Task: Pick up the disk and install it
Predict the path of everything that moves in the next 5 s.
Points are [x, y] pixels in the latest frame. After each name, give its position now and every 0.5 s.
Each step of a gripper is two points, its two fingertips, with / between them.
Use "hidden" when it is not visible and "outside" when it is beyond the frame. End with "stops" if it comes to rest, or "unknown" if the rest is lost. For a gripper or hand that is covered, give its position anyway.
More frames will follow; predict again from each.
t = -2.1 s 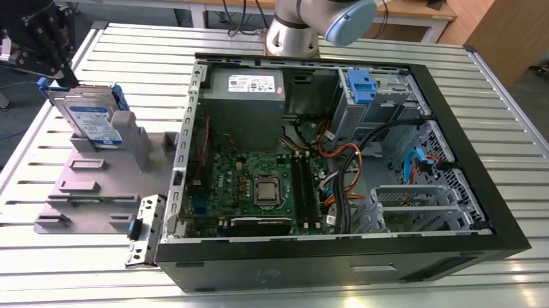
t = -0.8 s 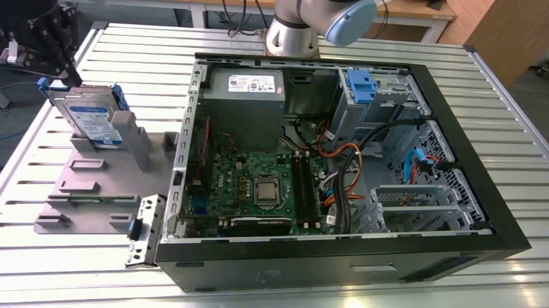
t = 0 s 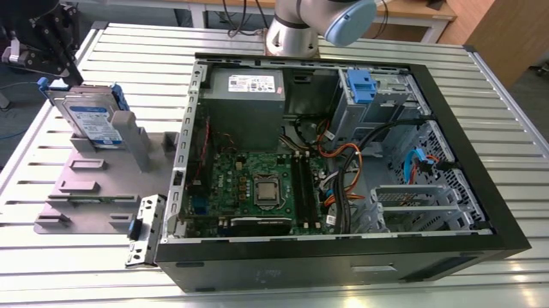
gripper: [79, 84]/[79, 84] [79, 84]/[79, 85] [82, 80]/[76, 89] [84, 76]/[73, 92] [86, 72]/[71, 94] [87, 76]/[72, 98] [89, 80]/[75, 102] [91, 84]/[77, 106] [92, 87]/[80, 109] stops

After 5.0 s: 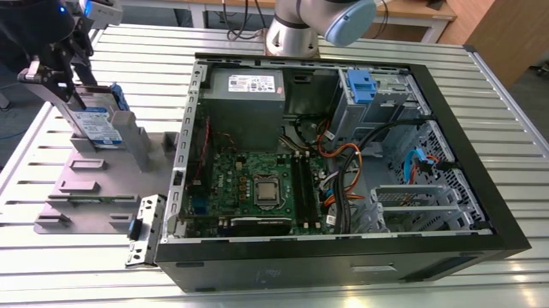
gripper: [94, 88]/[83, 110] [95, 88]/[85, 110] [95, 89]/[85, 109] [94, 93]/[88, 106] [94, 93]/[88, 106] [94, 93]/[88, 106] [94, 94]/[89, 105] [94, 94]/[89, 105] [94, 93]/[89, 105] [92, 90]/[87, 102] [90, 86]/[84, 97]

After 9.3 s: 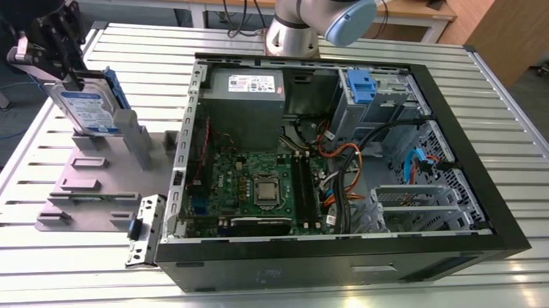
gripper: [85, 78]/[79, 90] [85, 78]/[79, 89] [85, 77]/[79, 89] [85, 77]/[79, 88] [84, 76]/[78, 87] [84, 75]/[77, 87] [83, 73]/[76, 85] [81, 70]/[75, 82] stops

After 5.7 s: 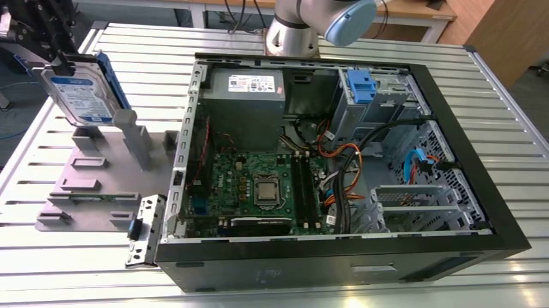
hard disk in blue caddy: [81, 89] [79, 87] [77, 84] [76, 81] [74, 79] [74, 78] [73, 77] [73, 77] [71, 75] [69, 71] [66, 66]
gripper: [77, 63]/[70, 75] [75, 61]/[69, 72] [73, 57]/[67, 69] [71, 53]/[64, 64] [69, 50]/[62, 61] [69, 48]/[61, 60] [68, 48]/[61, 60] [68, 48]/[61, 60] [67, 46]/[60, 57] [64, 40]/[56, 52] [60, 32]/[52, 44]

